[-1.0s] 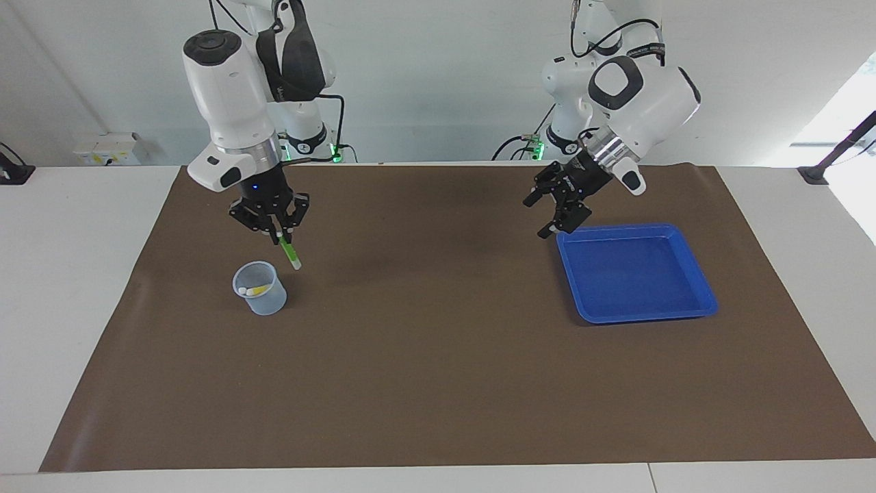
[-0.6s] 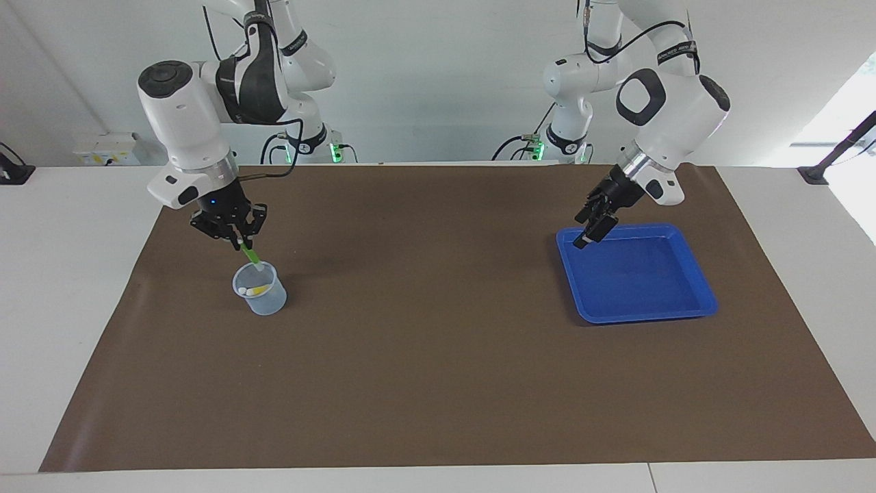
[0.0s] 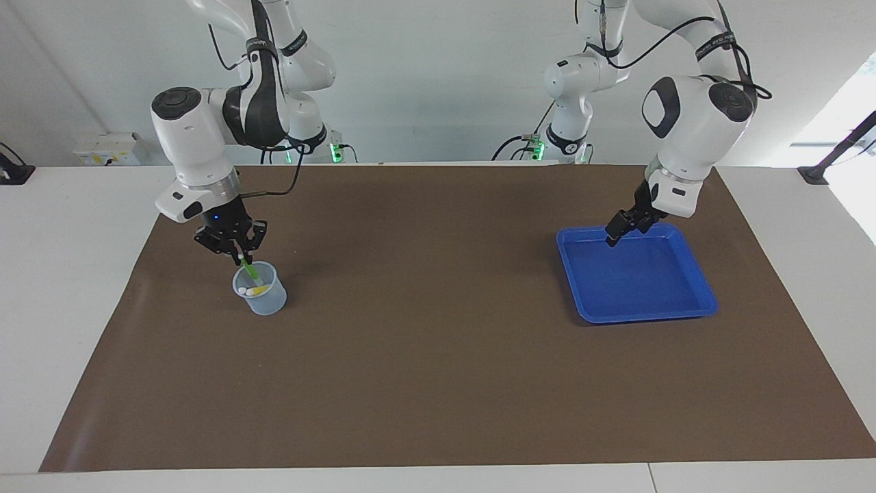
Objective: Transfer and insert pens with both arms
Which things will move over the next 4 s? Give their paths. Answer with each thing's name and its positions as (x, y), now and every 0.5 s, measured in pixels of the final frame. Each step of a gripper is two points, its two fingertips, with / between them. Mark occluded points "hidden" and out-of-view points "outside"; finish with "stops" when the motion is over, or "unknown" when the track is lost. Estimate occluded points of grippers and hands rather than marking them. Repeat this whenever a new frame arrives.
robot's left gripper: (611, 244)/(640, 232) (638, 218)/(678, 213) (654, 195)/(696, 190) (648, 185)/(692, 180) (654, 184)/(697, 178) (649, 181)/(693, 176) stops
robot's right gripper: (240, 263)/(249, 262) (248, 273)/(256, 272) (220, 271)/(258, 268) (194, 252)/(241, 248) (168, 218)/(219, 217) (167, 207)/(218, 207) (177, 208)/(228, 207) (189, 207)/(240, 206) (188, 193)/(239, 194)

